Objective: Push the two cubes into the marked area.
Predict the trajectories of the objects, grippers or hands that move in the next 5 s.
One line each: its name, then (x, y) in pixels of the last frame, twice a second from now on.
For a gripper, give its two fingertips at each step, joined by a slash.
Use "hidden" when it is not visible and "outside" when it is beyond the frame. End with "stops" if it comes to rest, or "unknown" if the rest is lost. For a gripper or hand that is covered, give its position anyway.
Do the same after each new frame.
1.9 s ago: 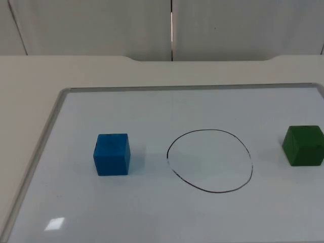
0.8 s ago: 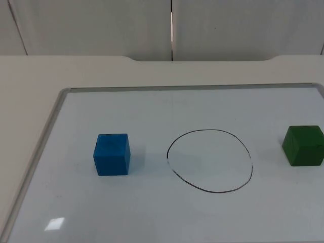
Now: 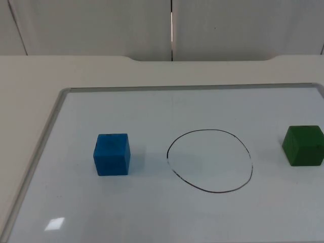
robot's left gripper: outside outside outside (45, 124)/(45, 124) (64, 137)/(64, 137) (77, 149)/(77, 149) (85, 156)/(85, 156) (87, 157)/(87, 157) (95, 156)/(95, 156) (97, 160)/(97, 160) (103, 161)/(103, 161)

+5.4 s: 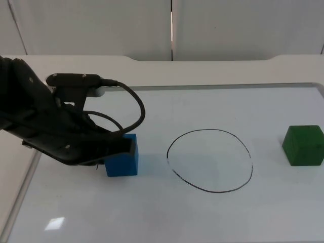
blue cube: (120, 155) (128, 155) (133, 155) (140, 155) (146, 155) (155, 157) (156, 158) (163, 157) (171, 156) (182, 156) (191, 158)
robot's left gripper: (104, 159)/(104, 159) (111, 159)/(111, 159) (117, 155)/(117, 155) (120, 159)/(120, 159) (129, 155)/(129, 155) (136, 160)/(136, 160) (137, 164)/(137, 164) (144, 156)/(144, 156) (150, 157)/(150, 157) (170, 155)/(170, 155) (174, 161)/(174, 161)

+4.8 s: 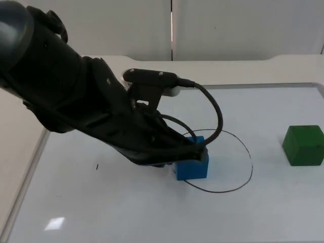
blue cube: (191, 158) (192, 158) (193, 158) (196, 158) (197, 158) (200, 158) stops
robot's left gripper: (173, 159)/(173, 159) (175, 166)/(175, 166) (177, 163)/(177, 163) (180, 166)/(180, 166) (180, 160)/(180, 160) (181, 161)/(181, 161) (179, 160)/(179, 160) (153, 86)/(153, 86) outside outside outside

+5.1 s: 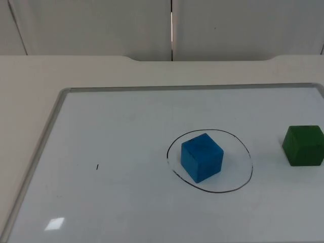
green cube: (305, 146) (305, 146) (305, 146) (305, 146) (305, 146) (305, 146) (305, 146) (305, 146) (305, 146) (305, 146) (298, 146)

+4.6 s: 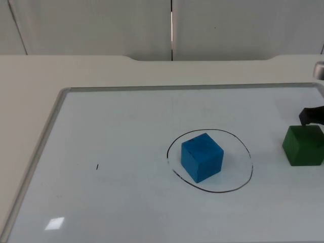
green cube: (305, 146) (296, 146) (294, 146) (282, 147) (273, 147) (261, 147) (251, 147) (242, 147) (241, 147) (240, 147) (234, 148)
robot's right gripper: outside outside outside outside (316, 145)/(316, 145) (298, 142)/(298, 142) (293, 140)/(293, 140) (282, 136)/(282, 136) (281, 136)/(281, 136) (279, 136)/(280, 136) (268, 134)/(268, 134)

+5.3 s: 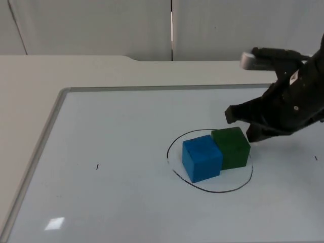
robot's right gripper: (273, 129)/(273, 129) (306, 15)/(306, 15) outside outside outside outside outside outside outside outside outside

